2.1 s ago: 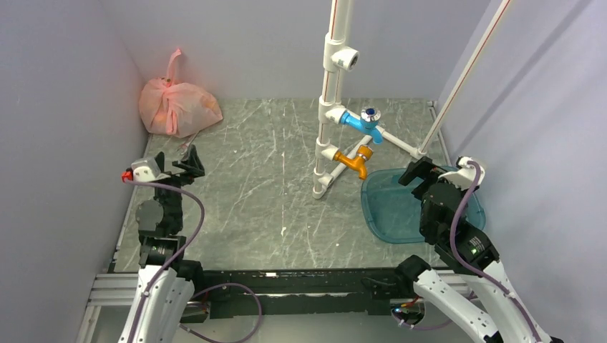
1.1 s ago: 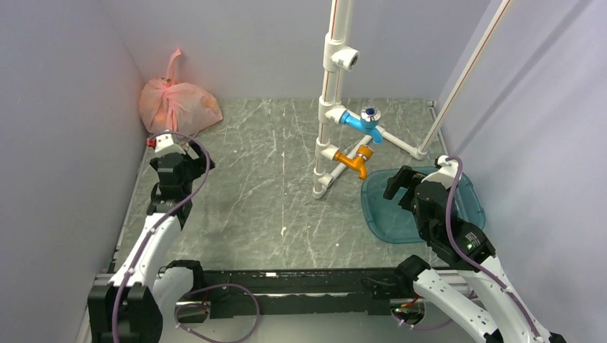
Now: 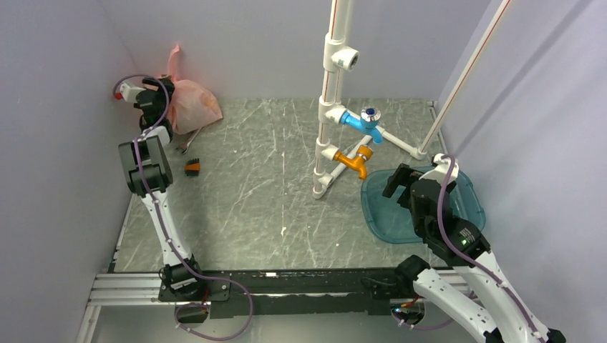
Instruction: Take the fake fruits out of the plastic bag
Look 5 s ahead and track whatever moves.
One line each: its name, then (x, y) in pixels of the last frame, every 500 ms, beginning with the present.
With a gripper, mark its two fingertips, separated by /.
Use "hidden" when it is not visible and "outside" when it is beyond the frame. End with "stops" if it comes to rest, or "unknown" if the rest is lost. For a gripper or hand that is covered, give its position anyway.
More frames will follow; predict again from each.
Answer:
pink plastic bag: (183, 104) (192, 99) (216, 84) (243, 185) stops
robot's left gripper: (161, 94)/(168, 79) (170, 80)/(170, 80) (193, 52)/(193, 52) (246, 158)/(246, 158) (228, 147)/(244, 149) (217, 136)/(237, 139) (227, 138)/(242, 140) (232, 143)/(246, 144) (230, 144)/(246, 145) (229, 145)/(244, 145) (225, 141)/(238, 141)
robot's right gripper: (391, 177)/(421, 187) (387, 177)/(418, 186) (385, 180)/(416, 189) (355, 211)/(382, 211) (351, 220)/(374, 220) (344, 216)/(359, 210) (293, 231)/(313, 218) (252, 207)/(273, 196) (227, 187)/(255, 176) (235, 180)/(248, 173) (249, 180)/(249, 180)

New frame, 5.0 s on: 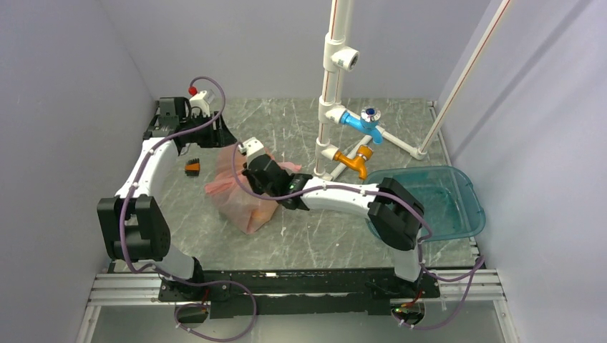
robot's left gripper: (225, 141)/(237, 141) (233, 143)/(245, 142) (236, 152)/(249, 152) (239, 155)/(251, 156) (238, 151)/(238, 151) (232, 148)/(232, 148) (235, 146)/(235, 146) (236, 147)/(236, 147) (236, 147)/(236, 147) (223, 145)/(223, 145) (219, 146)/(222, 145)
robot's right gripper: (250, 180)/(250, 179) (250, 180)/(250, 180) (250, 178)/(250, 178) (251, 178)/(251, 178) (253, 194)/(253, 194) (268, 213)/(268, 212) (240, 198)/(259, 185) (237, 189)/(253, 180) (249, 183)/(250, 183) (273, 200)/(273, 200) (275, 216)/(275, 215)

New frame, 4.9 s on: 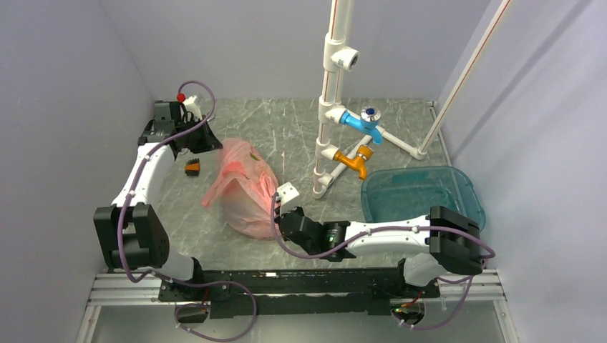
pink plastic bag: (245, 189) (246, 190) (249, 192) (251, 194) (250, 196) (248, 197) (247, 196) (245, 195) (240, 193) (231, 192) (237, 192)
robot's left gripper: (221, 145)/(221, 145) (206, 145)/(232, 149) (199, 184)/(227, 186) (210, 193)/(210, 193) (195, 165)/(195, 165) (196, 164)/(196, 164) (195, 163)/(195, 163) (192, 163)/(192, 163) (181, 192)/(181, 192) (183, 210)/(183, 210) (212, 220)/(213, 220)
robot's right gripper: (278, 218)/(278, 217) (273, 214)/(274, 214) (274, 212)/(275, 212) (283, 213)/(283, 213) (287, 227)/(295, 221) (274, 190)/(304, 191) (284, 182)/(312, 189) (278, 179)/(279, 179) (276, 119)/(277, 119) (250, 106)/(250, 105) (250, 137)/(277, 128)

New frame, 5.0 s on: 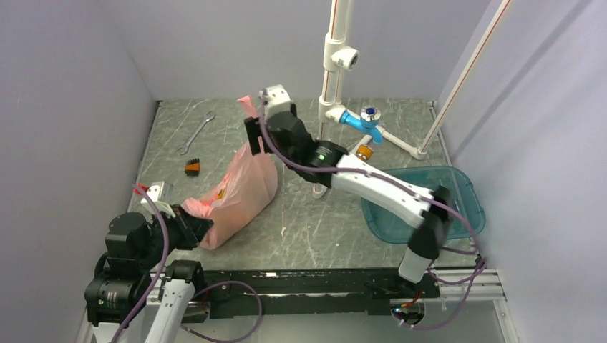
pink plastic bag: (237, 192) (233, 197) (233, 193) (231, 196) (231, 195) (232, 194) (235, 194) (243, 200) stops
orange-red fake peach: hidden hidden hidden hidden hidden hidden hidden (254, 194) (246, 199) (243, 198) (241, 200)
robot's left gripper: (212, 220)/(212, 220) (218, 227)/(219, 227) (204, 221)/(219, 222) (217, 177)/(237, 178) (221, 174)/(249, 179) (224, 174)/(252, 177) (231, 173)/(240, 174) (213, 151)/(213, 151) (213, 166)/(229, 170) (215, 177)/(240, 184) (247, 174)/(255, 176)
robot's right gripper: (250, 136)/(277, 126) (228, 172)/(260, 173) (260, 196)/(262, 196) (261, 191)/(261, 191) (263, 193)/(263, 193) (265, 194)/(265, 194) (269, 196)/(270, 196) (302, 219)/(302, 219) (284, 222)/(307, 211) (285, 202)/(307, 186) (271, 202)/(285, 184)

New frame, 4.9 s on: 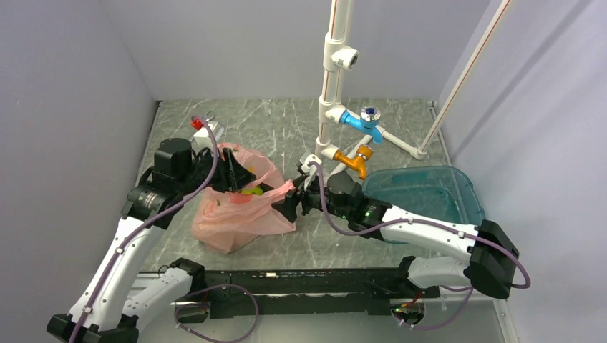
pink plastic bag: (242, 203) (237, 203) (240, 208) (239, 208) (239, 208) (238, 206) (238, 187) (244, 203) (242, 208) stops
orange-red fake peach: (241, 198) (245, 217) (245, 217) (244, 218) (244, 218) (244, 216) (244, 201) (240, 201) (241, 216) (243, 213) (245, 212)
green fake apple: (252, 193) (251, 197) (251, 197) (251, 197) (251, 197) (252, 195) (254, 178) hidden hidden (262, 201) (260, 206)
yellow fake mango: (245, 176) (240, 182) (246, 178) (244, 181) (245, 180) (245, 179) (248, 169) hidden hidden (236, 191) (235, 192)
yellow-orange fake fruit: hidden (227, 203) hidden (230, 204) (230, 204) (230, 202) (231, 187) (230, 207) (230, 216) (226, 206) (226, 208)
robot's left gripper: (245, 174)/(255, 176) (257, 157)/(257, 157) (268, 148)/(268, 148) (237, 163)/(260, 170) (204, 185)/(232, 189) (226, 172)/(237, 174) (236, 141)/(236, 141) (244, 180)/(244, 180) (251, 174)/(251, 174) (240, 176)/(240, 176) (242, 177)/(242, 177)
robot's right gripper: (272, 204)/(287, 185) (254, 230)/(254, 230) (230, 283)/(231, 276) (248, 261)/(262, 232) (256, 233)/(268, 221) (253, 238)/(264, 227) (264, 223)/(275, 215) (265, 241)/(281, 228) (238, 225)/(245, 220) (269, 210)/(278, 207) (252, 246)/(267, 233)

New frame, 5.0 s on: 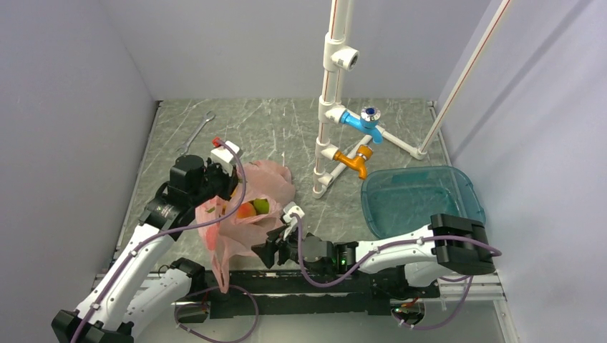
orange-red fake peach: (246, 212) (245, 214) hidden hidden hidden hidden hidden hidden (252, 211) (301, 216) (350, 215)
robot's right gripper: (251, 247)/(265, 234) (223, 231)/(232, 223) (231, 220)/(246, 208) (233, 214)/(250, 201) (234, 207)/(250, 194) (230, 214)/(246, 200) (232, 223)/(251, 208) (234, 221)/(252, 206) (232, 209)/(250, 193) (291, 221)/(305, 205) (345, 211)/(367, 214)

